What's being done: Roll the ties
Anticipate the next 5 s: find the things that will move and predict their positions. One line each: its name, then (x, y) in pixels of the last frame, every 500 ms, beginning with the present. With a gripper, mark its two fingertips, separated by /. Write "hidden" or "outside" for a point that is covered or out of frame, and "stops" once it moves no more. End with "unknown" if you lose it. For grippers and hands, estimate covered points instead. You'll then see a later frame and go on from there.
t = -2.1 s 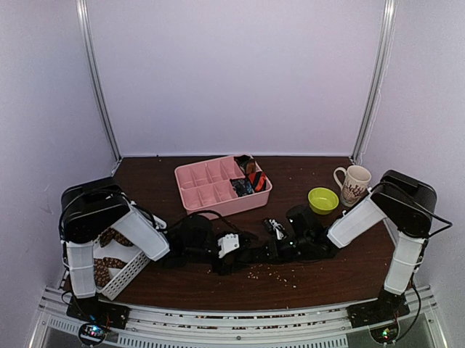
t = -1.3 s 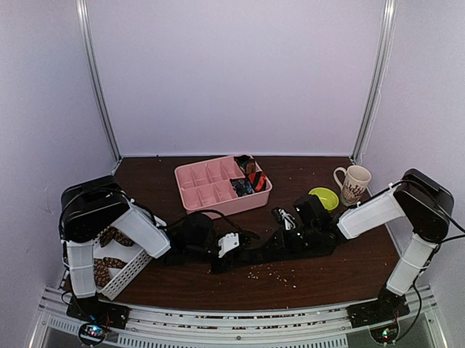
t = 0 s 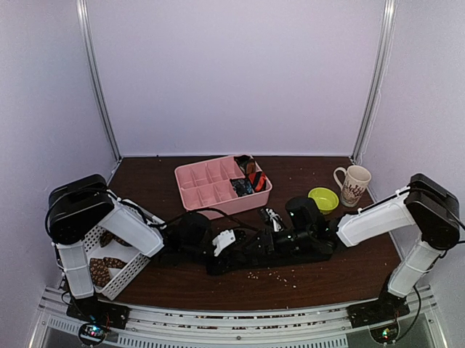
black tie: (276, 257) (276, 257) (276, 257) (275, 255) (274, 254) (273, 254) (270, 256) (266, 262) (262, 268) stops
left gripper: (238, 264)/(243, 249) (238, 264)/(243, 249) (239, 265)/(243, 249) (234, 271)/(234, 247) (233, 271)/(224, 245) (237, 265)/(230, 247) (235, 264)/(232, 250) (228, 268)/(228, 256) (220, 273)/(223, 261) (215, 272)/(218, 260) (214, 272)/(218, 260)
right gripper: (247, 254)/(245, 247) (238, 260)/(237, 252) (238, 260)/(236, 252) (238, 261)/(237, 253) (238, 262)/(238, 254) (240, 261)/(240, 253) (247, 261)/(246, 253) (258, 262)/(257, 255) (269, 264)/(268, 257) (243, 266)/(242, 258) (233, 268)/(232, 259)

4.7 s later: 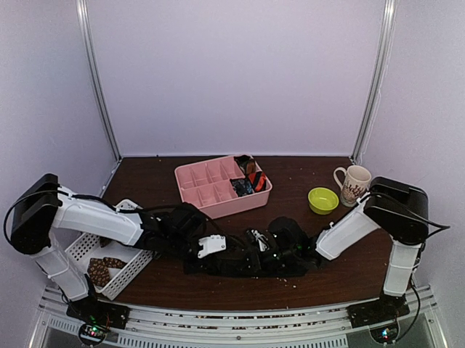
left gripper: (213, 272)/(217, 260) (216, 272)/(219, 260) (217, 272)/(220, 260) (217, 271)/(220, 260) (216, 271)/(220, 260) (216, 271)/(219, 260) (216, 271)/(220, 257) (212, 271)/(216, 249) (212, 271)/(215, 245) (215, 269)/(219, 248) (219, 268)/(223, 252)
right gripper: (232, 268)/(232, 259) (234, 268)/(233, 259) (229, 265)/(228, 255) (223, 266)/(223, 257) (220, 266)/(220, 257) (220, 267)/(220, 258) (220, 267)/(220, 259) (220, 268)/(220, 259) (222, 268)/(222, 259) (226, 268)/(226, 259) (231, 268)/(230, 259)

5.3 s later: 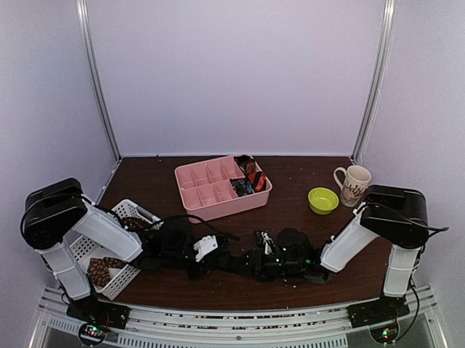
left gripper: (222, 268)/(226, 254) (223, 268)/(227, 253) (221, 271)/(226, 251) (221, 276)/(227, 248) (233, 275)/(236, 252) (240, 274)/(242, 256) (237, 276)/(236, 253) (230, 278)/(224, 247) (237, 277)/(233, 253) (242, 273)/(241, 256) (243, 271)/(245, 256)
right gripper: (233, 268)/(232, 259) (230, 265)/(229, 256) (231, 265)/(230, 256) (236, 267)/(235, 258) (239, 267)/(238, 259) (243, 266)/(242, 258) (244, 267)/(243, 259) (243, 269)/(242, 261) (243, 269)/(241, 260) (243, 266)/(242, 257) (244, 260)/(242, 252)

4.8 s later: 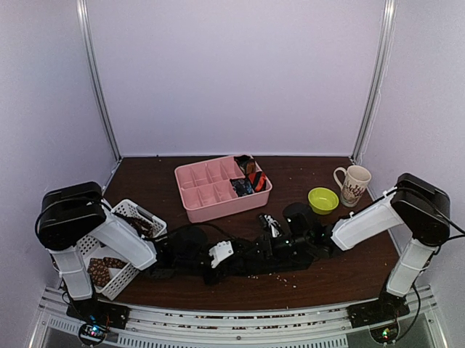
left gripper: (243, 271)/(245, 256) (243, 271)/(245, 255) (237, 277)/(235, 249) (245, 274)/(240, 248) (251, 269)/(249, 249) (250, 268)/(253, 252) (250, 271)/(252, 251) (249, 277)/(246, 249) (255, 275)/(250, 250) (261, 272)/(257, 251) (251, 266)/(250, 248)
right gripper: (245, 259)/(243, 251) (243, 264)/(241, 255) (248, 267)/(247, 258) (251, 267)/(250, 258) (253, 264)/(252, 255) (253, 261)/(251, 252) (251, 264)/(249, 255) (260, 266)/(258, 257) (261, 267)/(259, 257) (262, 266)/(259, 257) (268, 262)/(266, 254)

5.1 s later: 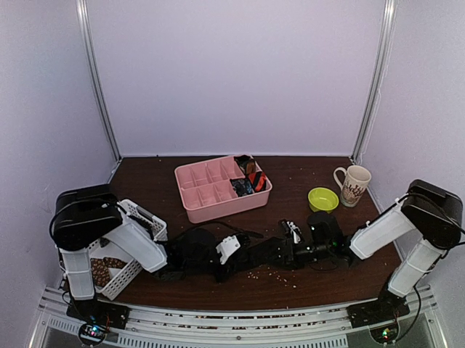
black tie: (264, 255) (257, 259) (254, 263) (254, 264) (254, 264) (255, 263) (256, 262) stops
left gripper: (249, 265)/(249, 248) (241, 268)/(245, 254) (233, 270)/(238, 256) (235, 270)/(239, 257) (235, 271)/(238, 256) (235, 274)/(234, 253) (235, 278)/(229, 250) (244, 271)/(237, 250) (241, 268)/(240, 250) (239, 265)/(243, 250) (239, 269)/(239, 246)
right gripper: (269, 262)/(267, 253) (255, 256)/(253, 248) (257, 264)/(254, 256) (254, 264)/(252, 256) (244, 264)/(242, 255) (245, 265)/(244, 256) (247, 266)/(245, 257) (248, 266)/(246, 257) (251, 264)/(250, 255) (247, 257)/(245, 248) (252, 262)/(250, 253)

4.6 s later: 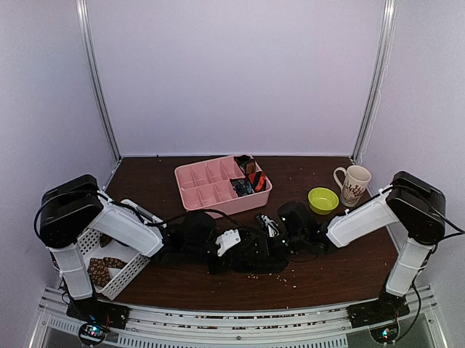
left gripper: (239, 265)/(243, 250) (239, 270)/(238, 244) (246, 273)/(246, 244) (252, 271)/(256, 249) (252, 269)/(256, 254) (251, 271)/(256, 256) (254, 275)/(259, 254) (258, 276)/(263, 253) (258, 270)/(262, 254) (258, 272)/(259, 250) (262, 274)/(256, 244)
right gripper: (245, 259)/(243, 250) (255, 263)/(253, 254) (260, 265)/(258, 256) (259, 265)/(257, 255) (259, 263)/(257, 254) (258, 263)/(256, 254) (260, 266)/(258, 256) (264, 265)/(262, 255) (264, 259)/(262, 250) (263, 260)/(261, 251) (267, 263)/(265, 254)

